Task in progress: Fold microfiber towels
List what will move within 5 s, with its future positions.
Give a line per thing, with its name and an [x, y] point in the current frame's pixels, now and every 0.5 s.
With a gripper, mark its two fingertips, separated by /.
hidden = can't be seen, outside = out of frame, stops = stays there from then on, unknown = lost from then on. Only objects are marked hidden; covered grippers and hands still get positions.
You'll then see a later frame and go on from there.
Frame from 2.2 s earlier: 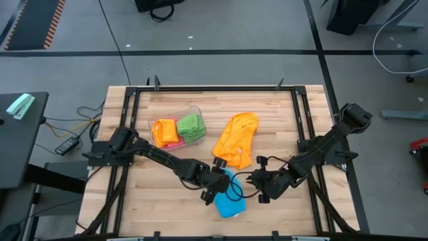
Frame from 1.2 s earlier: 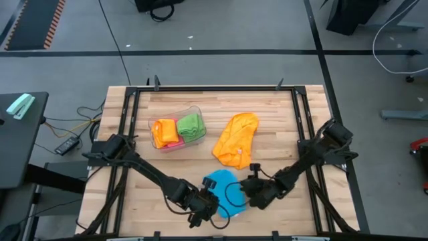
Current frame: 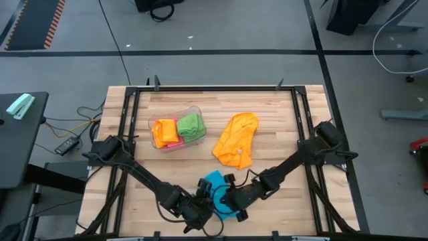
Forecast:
blue microfiber towel: [219, 195] [218, 195] [217, 195] [210, 196] [204, 197] [201, 196] stops
robot's left gripper: [213, 198]/[210, 206] [212, 202]/[207, 212] [210, 200]/[208, 206] [200, 199]/[200, 200] [182, 197]/[181, 199] [181, 196]/[177, 202] [188, 190]/[184, 198] [183, 191]/[180, 195] [185, 192]/[184, 193] [193, 188]/[193, 189] [197, 183]/[196, 186]
robot's right gripper: [221, 203]/[220, 201] [231, 196]/[231, 193] stops

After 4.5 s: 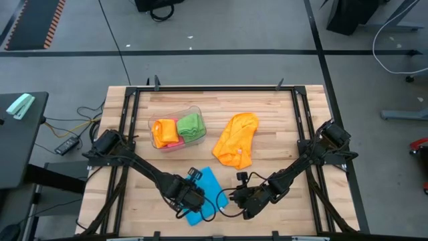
robot's left gripper: [193, 188]/[193, 189] [197, 183]/[196, 186] [202, 186]/[199, 194] [202, 201]/[199, 208] [204, 203]/[202, 210] [213, 190]/[211, 197] [219, 182]/[216, 191] [220, 179]/[216, 187] [215, 182]/[212, 189] [212, 184]/[212, 184] [219, 180]/[218, 180]
robot's right gripper: [230, 197]/[230, 195] [230, 198]/[229, 195] [229, 198]/[229, 195] [229, 197]/[229, 194] [229, 196]/[229, 194] [232, 195]/[231, 193] [244, 199]/[244, 197] [242, 198]/[241, 196] [241, 199]/[241, 197] [241, 199]/[241, 196] [242, 195]/[241, 193]

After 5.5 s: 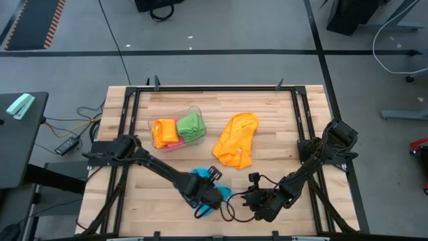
blue microfiber towel: [206, 190] [201, 192] [195, 193] [191, 200] [187, 203] stops
robot's left gripper: [210, 185]/[210, 186] [202, 190]/[202, 190] [194, 196]/[193, 197] [190, 203]/[190, 205] [188, 206]/[186, 210] [190, 201]/[187, 212] [191, 199]/[187, 213] [186, 180]/[183, 192] [186, 179]/[184, 187] [177, 175]/[178, 182] [181, 195]/[180, 200]

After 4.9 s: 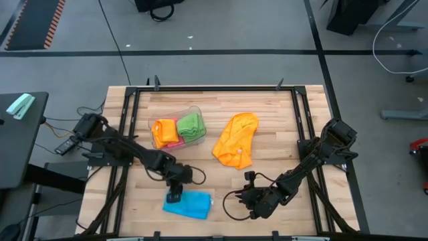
blue microfiber towel: [187, 203] [187, 203] [187, 204] [187, 204] [188, 202] [190, 195] [190, 191] [191, 191] [191, 192] [193, 193] [200, 194]
robot's left gripper: [182, 191]/[182, 196] [170, 209]/[170, 213] [171, 214]/[170, 217] [188, 212]/[188, 215] [197, 220]/[196, 223] [212, 187]/[211, 189] [213, 188]/[213, 188] [186, 203]/[184, 208] [184, 204]/[178, 214] [184, 204]/[181, 210] [199, 211]/[199, 212]
robot's right gripper: [236, 195]/[236, 193] [236, 195]/[236, 193] [235, 196]/[235, 194] [234, 196]/[234, 193] [233, 195]/[233, 192] [233, 195]/[233, 193] [233, 195]/[232, 193] [233, 195]/[232, 193] [233, 195]/[232, 193] [233, 195]/[232, 193] [225, 195]/[225, 193]

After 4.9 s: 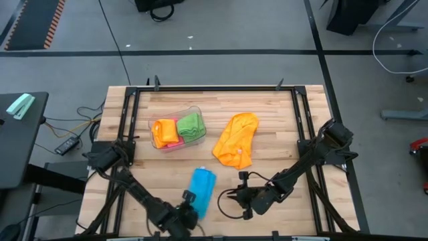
blue microfiber towel: [199, 194] [205, 195] [211, 196] [217, 193] [220, 193] stops
robot's left gripper: [195, 210]/[195, 211] [205, 213]/[205, 214] [210, 212]/[210, 213] [215, 192]/[215, 194] [214, 196]/[213, 197] [213, 197]/[213, 198] [215, 196]/[214, 198] [219, 190]/[218, 191] [215, 197]/[215, 199] stops
robot's right gripper: [227, 196]/[227, 193] [215, 191]/[215, 189] [217, 196]/[217, 194] [221, 202]/[221, 200] [222, 200]/[221, 198] [222, 180]/[222, 178] [227, 177]/[227, 175] [228, 180]/[228, 178] [230, 184]/[230, 182] [227, 182]/[227, 180] [223, 189]/[223, 187]

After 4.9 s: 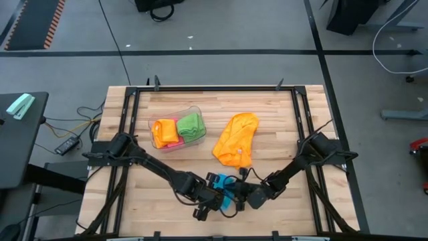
robot's left gripper: [216, 199]/[216, 200] [219, 191]/[218, 192] [221, 184]/[221, 186] [224, 181]/[222, 189] [222, 180]/[220, 189] [223, 187]/[221, 193] [212, 192]/[210, 197] [212, 198]/[211, 200] [211, 202]/[210, 203] [220, 197]/[218, 204] [225, 187]/[223, 201]

